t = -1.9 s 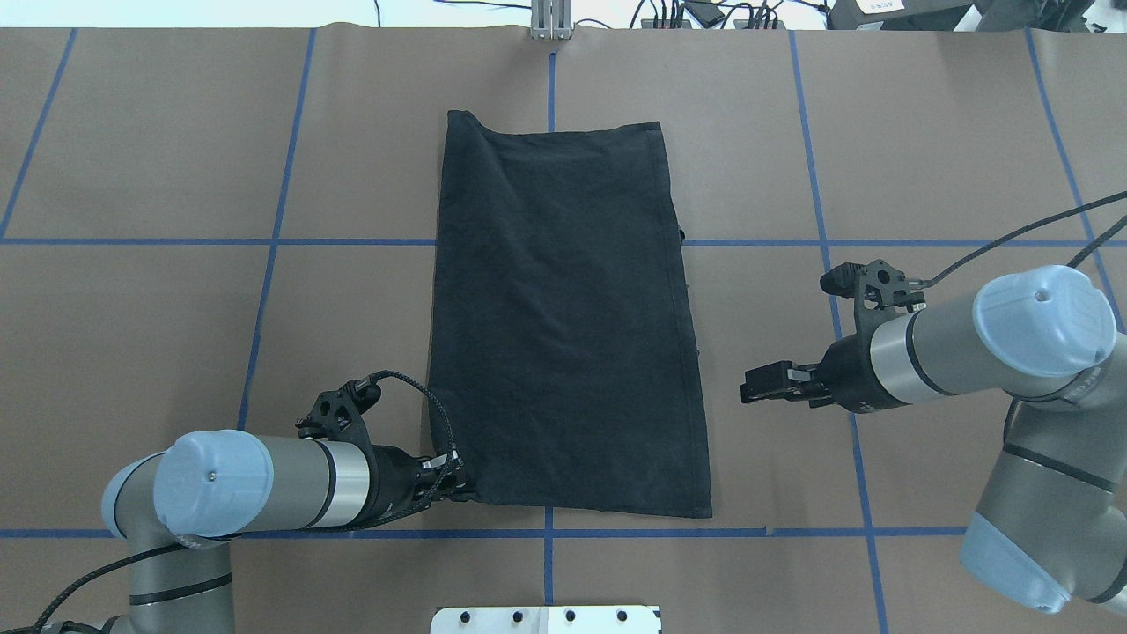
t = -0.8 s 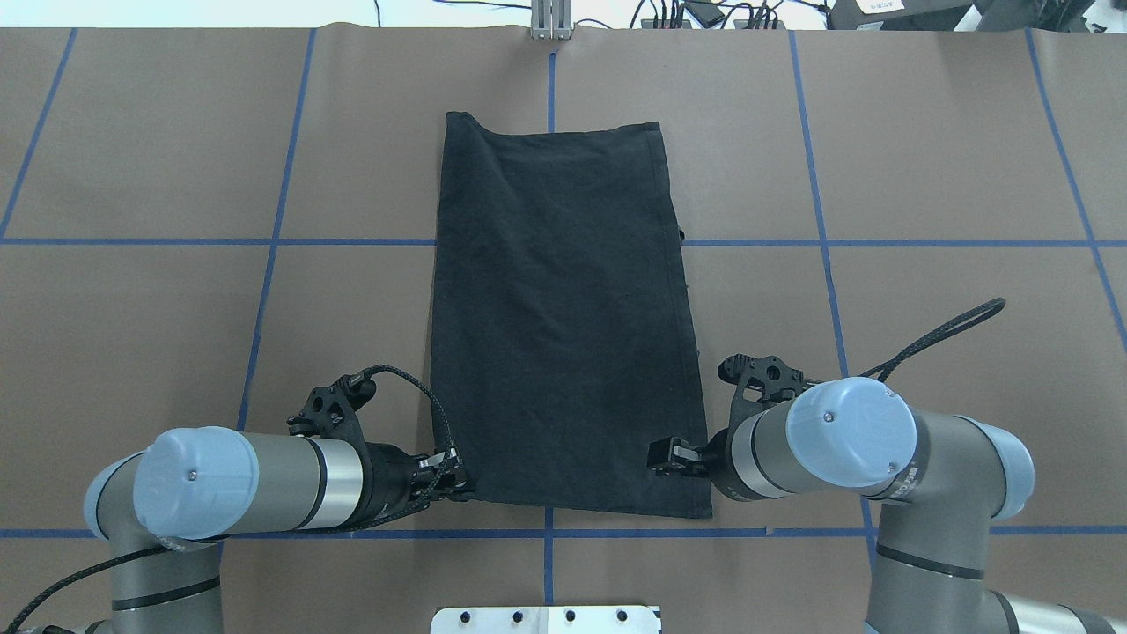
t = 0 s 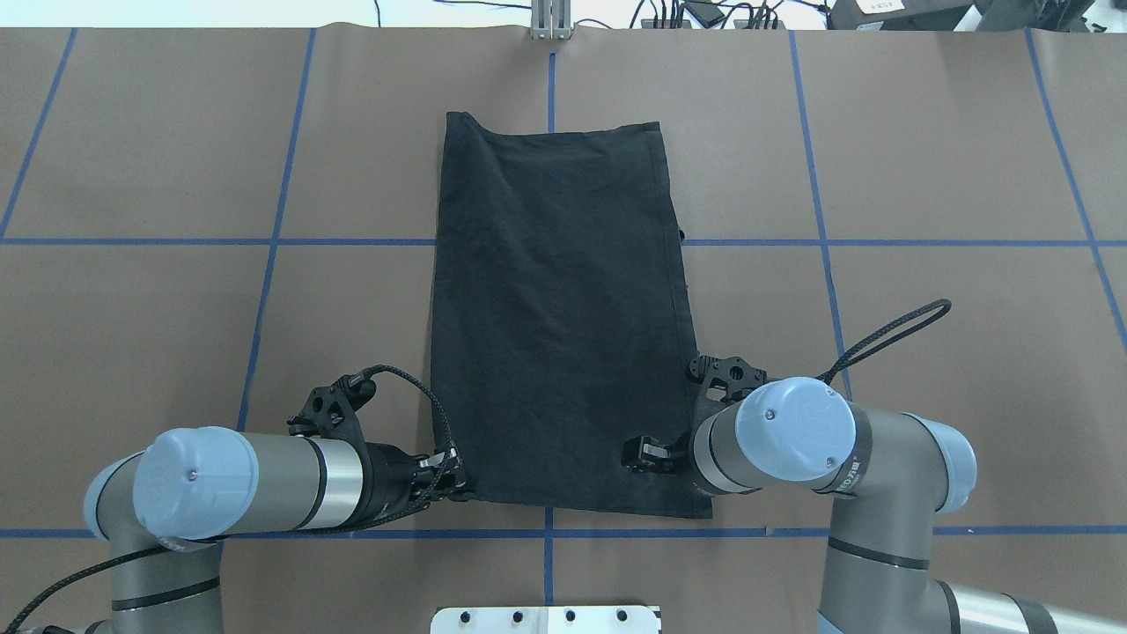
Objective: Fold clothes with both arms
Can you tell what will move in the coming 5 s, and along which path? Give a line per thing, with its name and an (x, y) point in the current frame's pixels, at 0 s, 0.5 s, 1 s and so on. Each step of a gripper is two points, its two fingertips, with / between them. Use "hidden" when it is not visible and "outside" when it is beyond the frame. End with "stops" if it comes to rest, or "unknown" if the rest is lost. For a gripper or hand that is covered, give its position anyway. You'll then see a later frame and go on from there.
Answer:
robot's right gripper: (638, 466)/(704, 481) (645, 467)/(711, 483) (646, 473)/(710, 488) (660, 479)/(688, 486) (670, 482)/(670, 482) (663, 478)/(684, 483) (656, 476)/(703, 486) (658, 477)/(716, 491) (658, 487)/(720, 501) (658, 493)/(719, 506) (661, 496)/(710, 506)

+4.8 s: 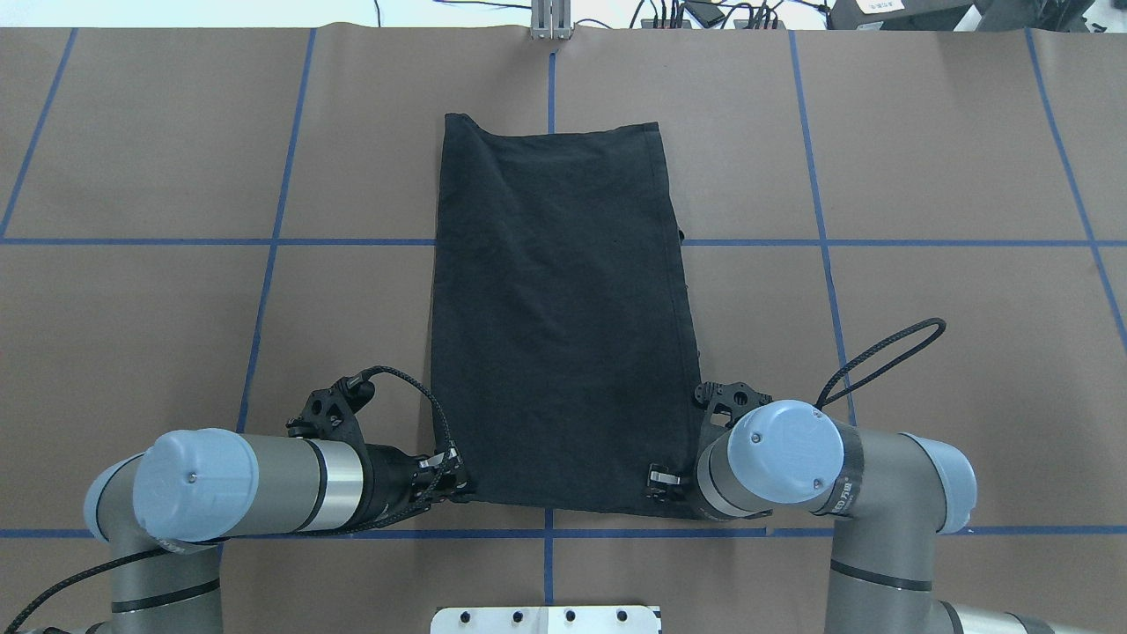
black folded garment: (563, 322) (563, 322) (563, 322) (562, 321) (562, 319) (551, 337) (556, 383) (552, 395) (555, 358) (553, 320) (542, 298)
robot's left gripper: (469, 485)/(471, 484) (469, 485)/(471, 484) (469, 484)/(470, 483) (469, 484)/(470, 483) (470, 481)/(471, 480) (441, 487)/(442, 486) (439, 544)/(440, 542) (457, 572)/(459, 571) (462, 432)/(463, 430) (467, 278)/(468, 277) (433, 219)/(434, 217)
robot's right gripper: (659, 495)/(714, 507) (662, 496)/(705, 506) (667, 499)/(682, 502) (663, 498)/(675, 500) (662, 492)/(665, 493) (670, 519)/(673, 519) (694, 568)/(697, 568) (702, 557)/(705, 558) (678, 417)/(681, 419) (651, 267)/(653, 268) (641, 220)/(644, 222)

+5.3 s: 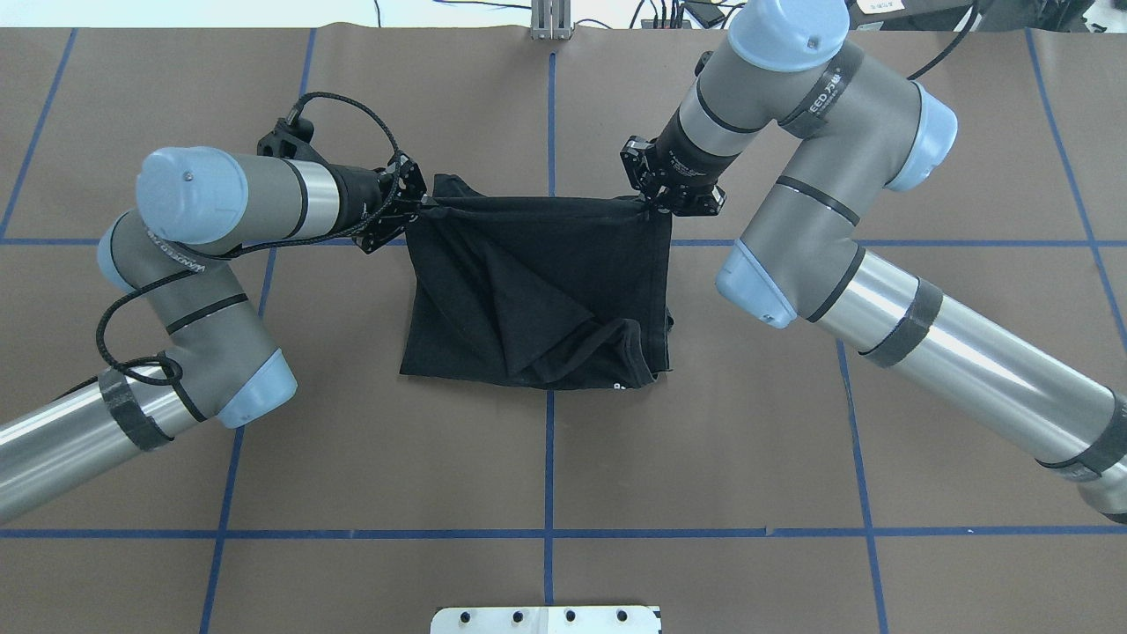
robot's left gripper: (431, 207)/(432, 205) (437, 187)/(438, 186) (434, 175)/(450, 145) (381, 143)/(412, 84) (297, 182)/(337, 133) (263, 205)/(304, 159) stops
robot's right gripper: (644, 212)/(646, 213) (647, 206)/(649, 207) (645, 189)/(670, 206) (610, 172)/(667, 209) (523, 235)/(587, 254) (479, 322)/(539, 313) (491, 354)/(529, 342) (503, 347)/(523, 340) (495, 345)/(516, 338) (495, 348)/(516, 341) (487, 350)/(508, 343)

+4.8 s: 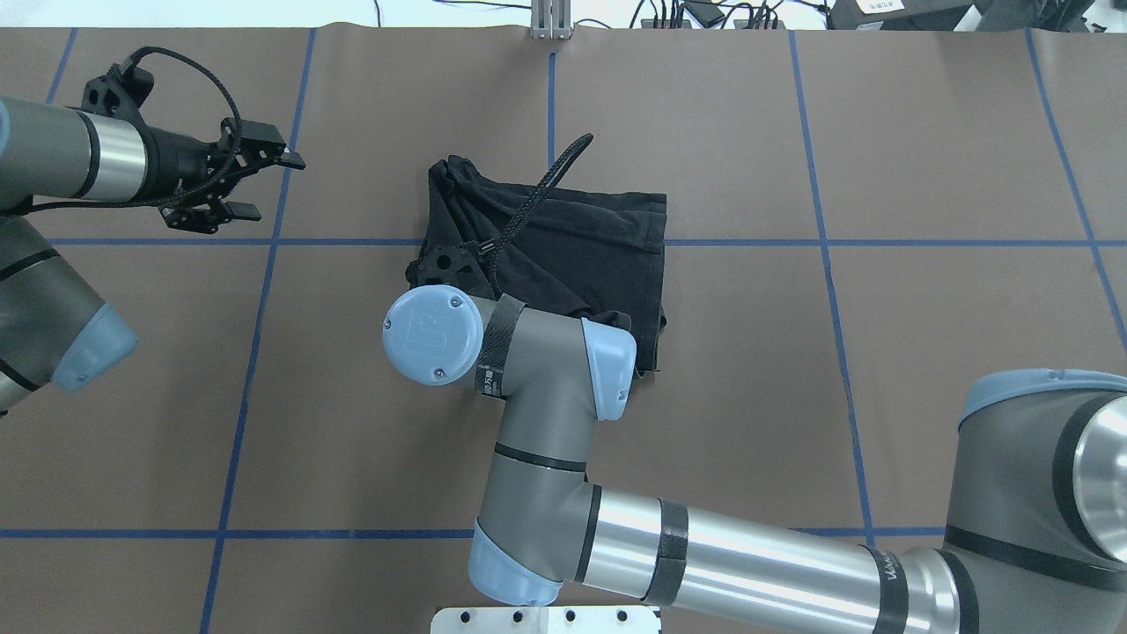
black folded garment: (539, 275) (539, 275) (539, 275) (539, 275) (539, 275) (542, 272) (551, 265) (561, 257) stops
robot's left gripper: (259, 211)/(301, 165) (260, 212)/(301, 165) (262, 212)/(303, 165) (266, 210)/(307, 164) (273, 205)/(314, 158) (285, 198)/(326, 149) (292, 194)/(333, 144) (293, 191)/(335, 141) (251, 168)/(299, 126) (134, 107)/(201, 96) (13, 72)/(88, 77)
robot's right gripper: (487, 350)/(508, 343) (491, 351)/(512, 344) (498, 348)/(510, 343) (503, 326)/(504, 325) (532, 256)/(533, 256) (616, 197)/(617, 197) (663, 187)/(664, 187) (644, 172)/(674, 163) (672, 162)/(738, 147) (840, 173)/(912, 160) (1031, 152)/(1105, 133)

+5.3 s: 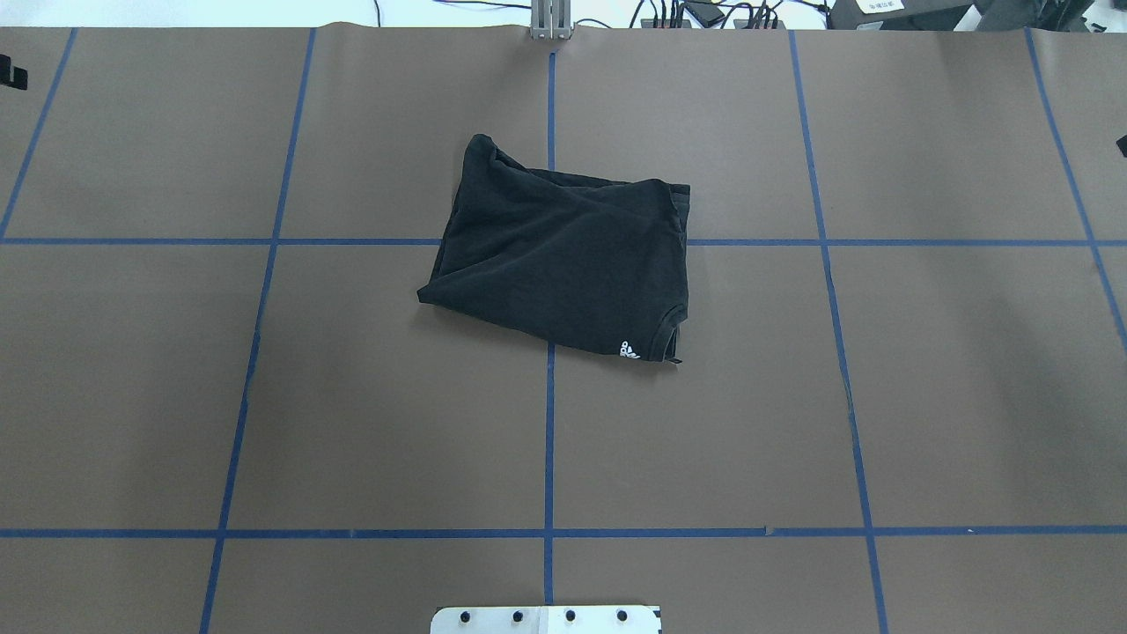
robot's left gripper: outside/(20, 82) outside outside outside outside outside outside outside outside outside outside
robot's right gripper: (1117, 152)/outside outside outside outside outside outside outside outside stops

